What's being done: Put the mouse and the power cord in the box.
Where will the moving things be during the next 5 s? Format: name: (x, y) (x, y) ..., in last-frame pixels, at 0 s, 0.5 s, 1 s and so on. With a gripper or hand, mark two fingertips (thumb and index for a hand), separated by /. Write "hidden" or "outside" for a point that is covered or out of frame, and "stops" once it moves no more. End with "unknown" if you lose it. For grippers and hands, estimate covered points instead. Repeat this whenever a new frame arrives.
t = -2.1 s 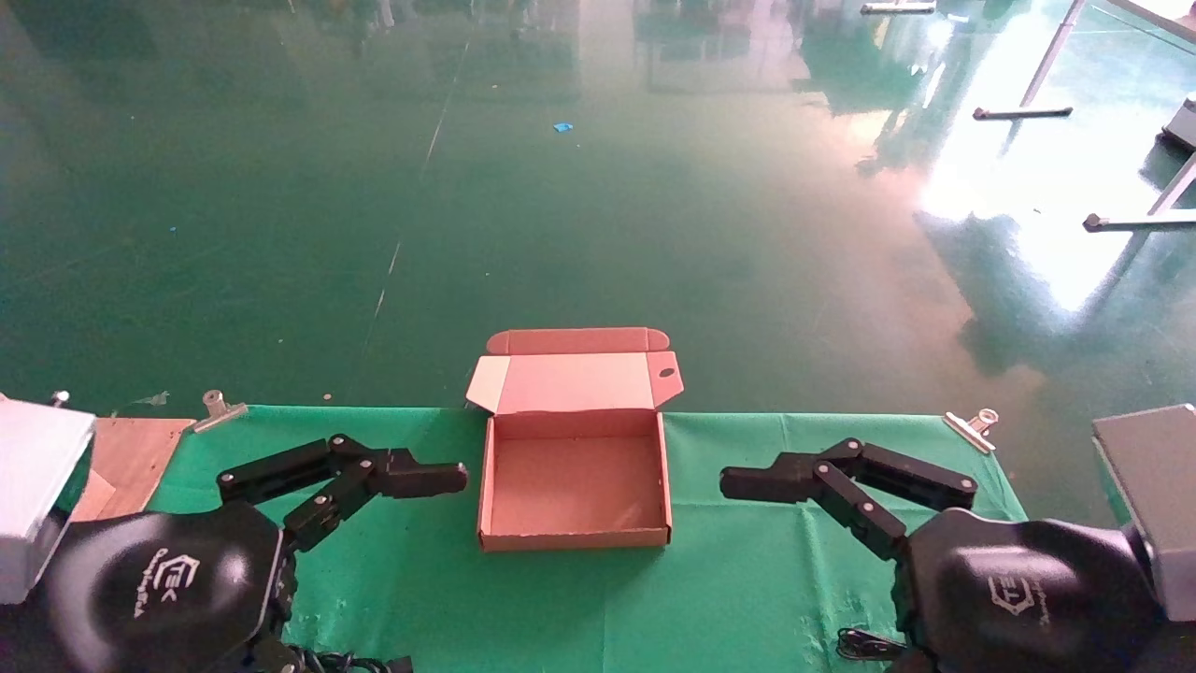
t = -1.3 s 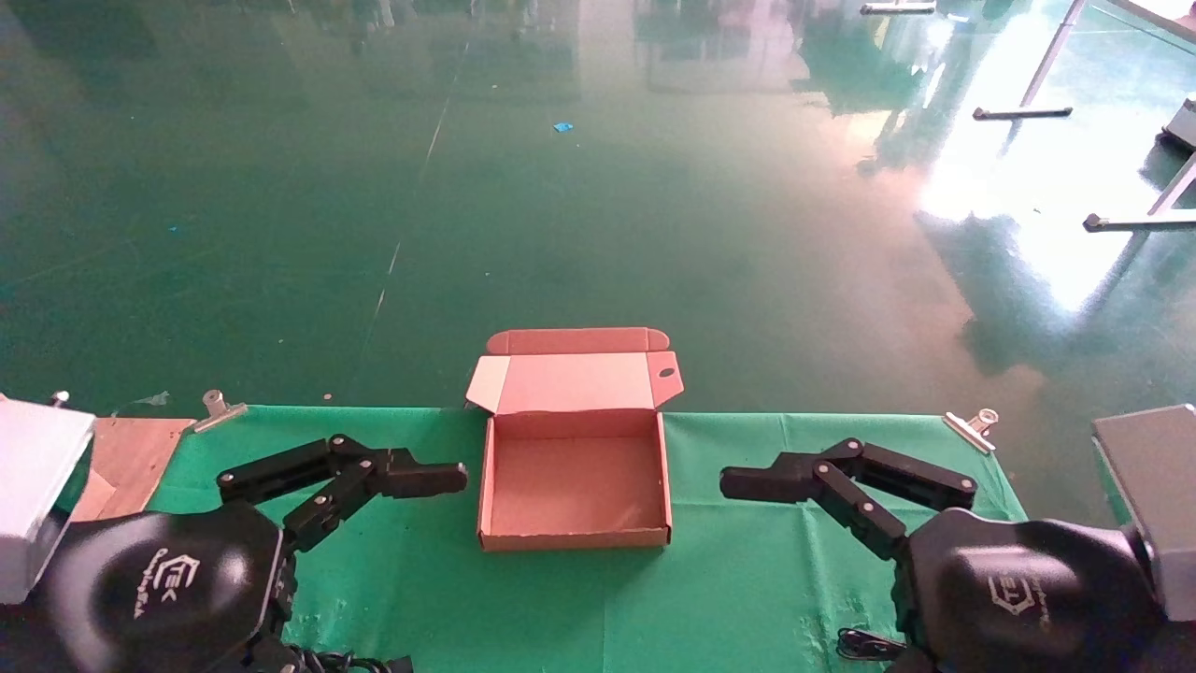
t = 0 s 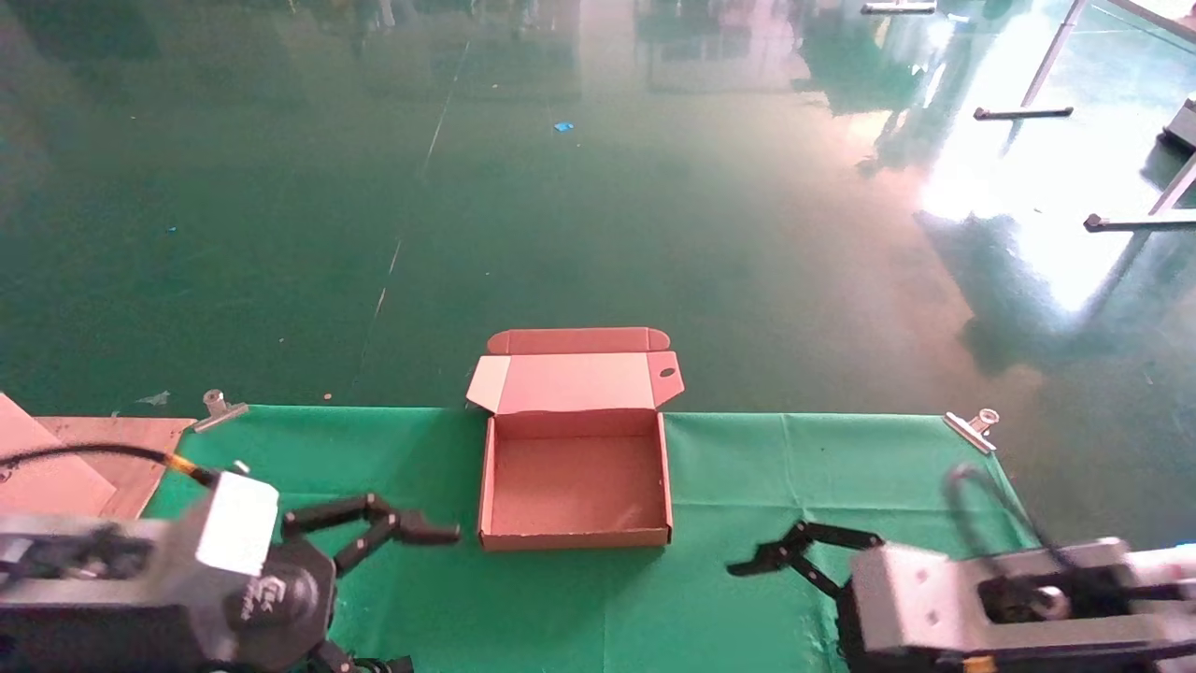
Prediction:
black power cord: (340, 667) (340, 667) (340, 667) (340, 667) (340, 667) (340, 667) (348, 660) (344, 666) (361, 556) (417, 372) (469, 280)
black wired mouse: (1043, 669) (1043, 669) (1043, 669) (1043, 669) (1043, 669) (1043, 669) (1043, 669) (1039, 669) (914, 591) (730, 374) (699, 323)
hand on the left: outside outside outside outside outside outside outside (764, 105)/(759, 118) outside (499, 150)/(460, 163) (659, 161)/(633, 169)
hand on the right: outside outside outside outside outside outside (1160, 505)/(1172, 527) (1041, 327)/(1035, 342) (866, 296)/(875, 305) (817, 178)/(825, 185) (823, 123)/(826, 133)
robot's left gripper: (446, 665)/(449, 544) outside/(366, 594) outside/(350, 623) outside/(346, 622) outside/(344, 624) outside/(338, 632) outside/(335, 657) (329, 671)/(334, 656) (347, 575)/(352, 562) (403, 397)/(407, 386) (455, 283)/(459, 273)
robot's right gripper: outside/(744, 603) outside/(837, 603) outside/(875, 620) outside/(886, 621) outside/(893, 623) outside/(897, 621) (917, 671)/(905, 641) (903, 652)/(899, 642) (854, 558)/(852, 550) (748, 363)/(747, 355) (695, 258)/(694, 251)

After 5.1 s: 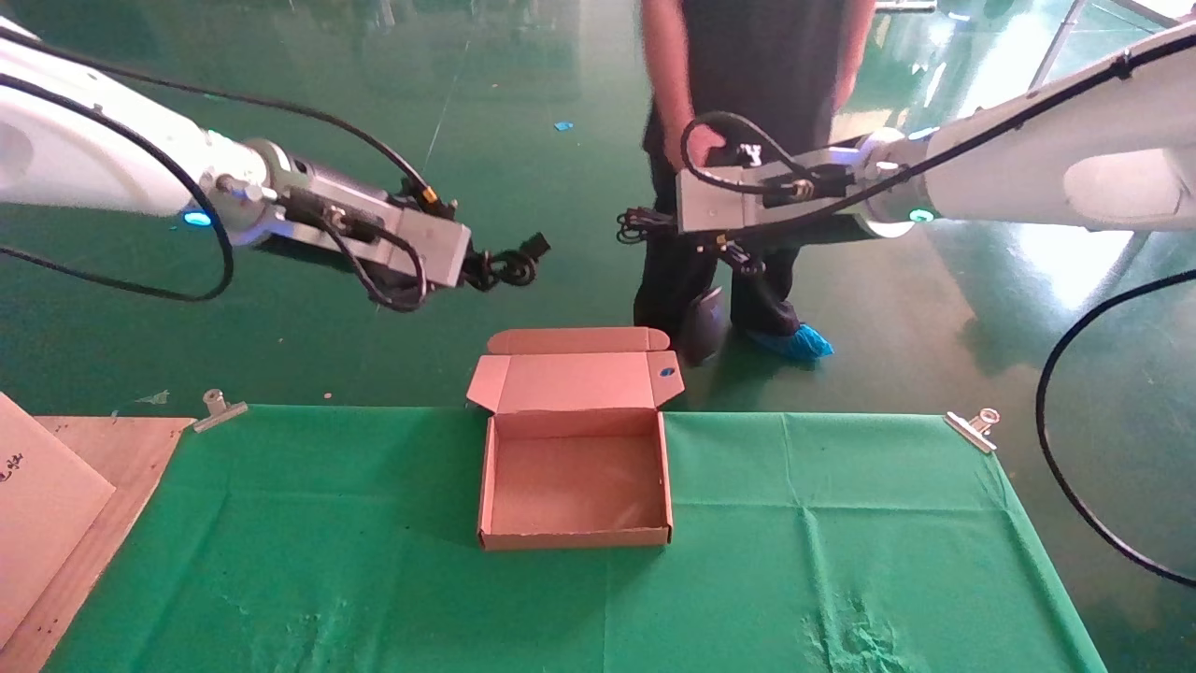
black power cord: (478, 267) (534, 342) (591, 380) (586, 409) (582, 439) (577, 469) stops
black wired mouse: (701, 323) (720, 329) (733, 380) (733, 394) (734, 409) (734, 424) (657, 411) (577, 431) (549, 486) (561, 494) (555, 504)
hand on the left: (699, 164)/(676, 170) (716, 159)/(703, 164) (768, 196)/(749, 202) outside outside outside outside outside outside outside (1074, 249)/(1026, 245)
hand on the right: (826, 116)/(828, 127) (897, 118)/(899, 131) (979, 150)/(985, 159) (1008, 212)/(1016, 229) (1036, 275)/(1047, 300) (1065, 338)/(1078, 370) (1083, 428)/(1089, 452) (1056, 411)/(1056, 436) outside outside outside
robot's left gripper: (463, 285)/(467, 275) (527, 340)/(531, 330) (573, 374)/(576, 367) (560, 424)/(564, 417) (559, 444)/(563, 436) (566, 440)/(576, 421) (514, 427)/(528, 381) (400, 425)/(406, 356) (332, 440)/(331, 366) (323, 443)/(322, 370) (323, 443)/(321, 370)
robot's right gripper: (691, 260)/(690, 252) (697, 274)/(696, 266) (727, 307)/(726, 299) (736, 340)/(735, 333) (740, 357)/(739, 350) (718, 357)/(716, 350) (643, 346)/(642, 339) (556, 375)/(555, 368) (526, 437)/(525, 430) (560, 451)/(559, 444) (569, 448)/(567, 437)

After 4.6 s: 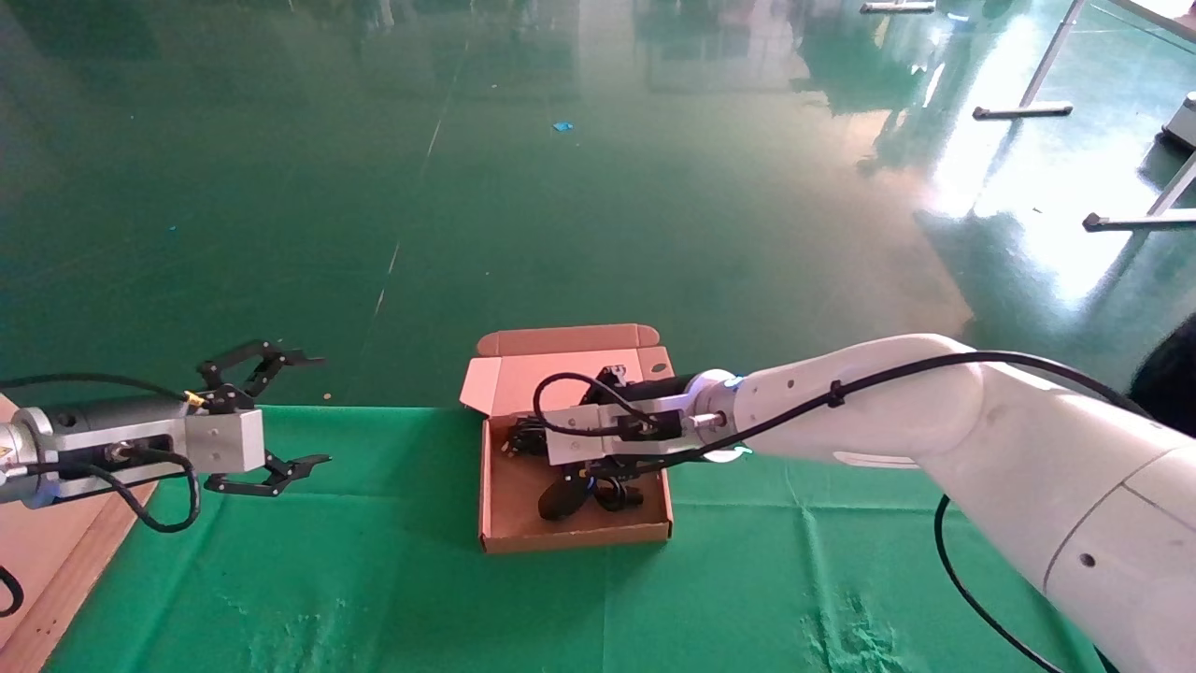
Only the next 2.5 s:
hand on the left: outside (1074, 249)/(1026, 245) (1070, 247)/(1024, 243) (1069, 247)/(1024, 244) (1076, 259)/(1031, 261) (1084, 271)/(1039, 277)
robot's left gripper: (323, 443)/(322, 370) (323, 443)/(322, 370) (364, 442)/(354, 364) (419, 447)/(397, 360) (451, 477)/(427, 374) (460, 572)/(448, 434)
robot's right gripper: (565, 448)/(564, 442) (569, 451)/(566, 437) (556, 503)/(557, 460) (551, 547)/(568, 471) (591, 568)/(615, 469) (687, 641)/(697, 500)

